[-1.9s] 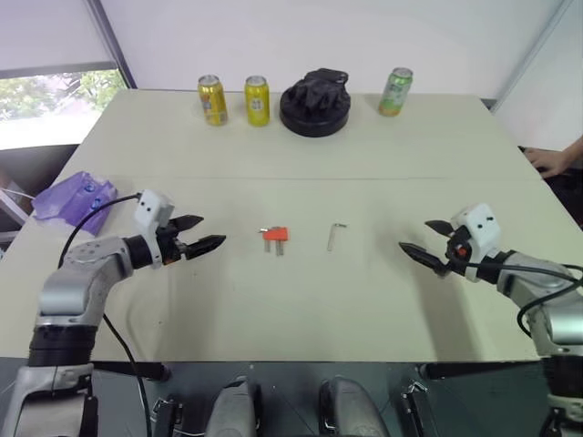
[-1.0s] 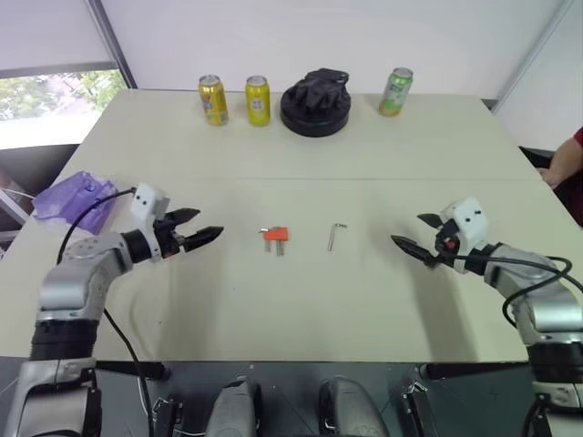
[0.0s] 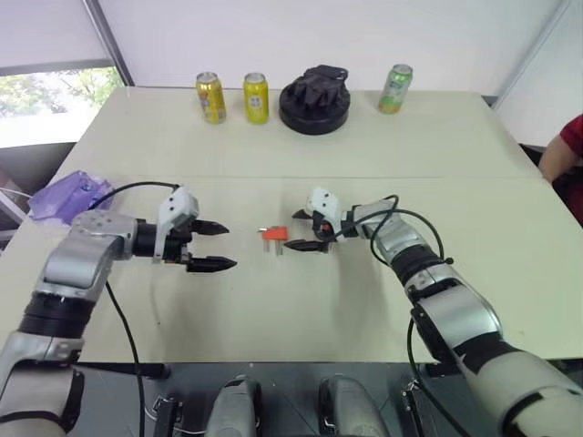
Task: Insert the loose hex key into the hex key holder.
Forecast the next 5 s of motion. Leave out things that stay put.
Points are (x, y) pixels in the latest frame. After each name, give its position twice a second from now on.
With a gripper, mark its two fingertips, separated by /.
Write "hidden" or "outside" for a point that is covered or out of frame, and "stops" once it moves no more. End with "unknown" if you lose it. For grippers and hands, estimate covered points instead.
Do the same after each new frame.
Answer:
orange hex key holder: (274, 235) (268, 234) (273, 227) (274, 226) (265, 231) (264, 231) (290, 149) (288, 128) (286, 136) (286, 142) (287, 146)
left gripper: (230, 230)/(238, 263) (229, 227)/(242, 259) (231, 226)/(245, 256) (232, 227)/(247, 257) (234, 227)/(249, 256) (234, 226)/(250, 256) (240, 157)/(252, 175) (272, 138)/(283, 157) (283, 136)/(294, 155) (291, 138)/(298, 144) (292, 144)/(298, 148)
right gripper: (291, 216)/(283, 244) (273, 223)/(268, 244) (278, 215)/(269, 237) (288, 212)/(273, 237) (276, 224)/(266, 238) (274, 226)/(268, 238) (299, 137)/(297, 158) (297, 115)/(297, 139) (296, 122)/(296, 147) (297, 127)/(295, 152) (298, 132)/(296, 157)

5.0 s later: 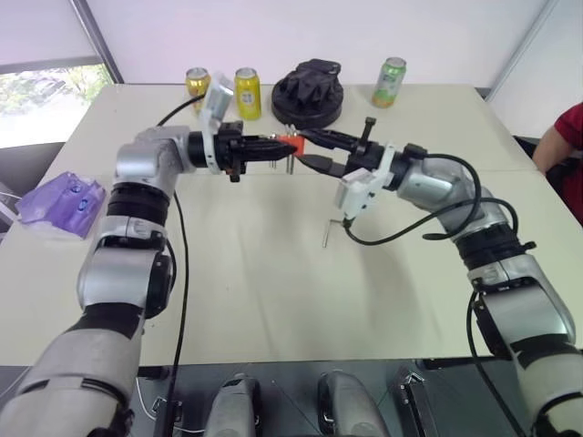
orange hex key holder: (287, 146) (284, 172) (290, 188) (285, 193) (277, 195) (266, 194) (289, 172) (305, 160) (311, 152) stops
silver hex key: (328, 231) (331, 232) (337, 232) (333, 232) (324, 232) (337, 172) (339, 102) (328, 107) (332, 117) stops
left gripper: (292, 144)/(298, 148) (287, 169)/(293, 174) (293, 185)/(299, 191) (288, 191)/(294, 197) (280, 194)/(286, 198) (269, 192)/(275, 197) (292, 170)/(298, 176) (308, 158)/(314, 164) (313, 149)/(321, 156) stops
right gripper: (298, 132)/(296, 157) (336, 140)/(322, 181) (341, 214)/(314, 227) (335, 225)/(310, 232) (321, 225)/(310, 234) (339, 156)/(333, 161) (349, 81)/(343, 83) (338, 84)/(332, 88) (341, 93)/(334, 97) (338, 95)/(332, 99) (336, 100)/(330, 104)

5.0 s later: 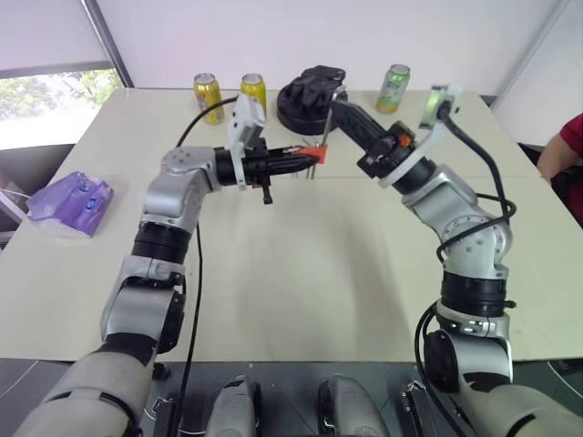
orange hex key holder: (310, 156) (304, 142) (300, 170) (301, 164) (299, 163) (294, 162) (292, 167) (296, 164) (297, 167) (299, 167) (284, 192)
silver hex key: (330, 117) (316, 148) (325, 116) (317, 123) (319, 123) (324, 124) (324, 126) (321, 130) (319, 136) (313, 157) (295, 193)
left gripper: (312, 154)/(320, 159) (310, 138)/(316, 145) (302, 168)/(309, 174) (303, 162)/(310, 168) (301, 161)/(308, 166) (296, 161)/(303, 166) (295, 165)/(301, 170) (300, 162)/(306, 168) (301, 164)/(307, 169) (302, 164)/(308, 169) (287, 189)/(293, 194)
right gripper: (336, 100)/(330, 104) (322, 137)/(317, 139) (330, 102)/(323, 106) (322, 111)/(315, 117) (326, 111)/(319, 116) (331, 112)/(325, 118) (330, 114)/(324, 119) (327, 119)/(320, 124) (328, 123)/(320, 128) (335, 120)/(321, 127) (339, 138)/(322, 149)

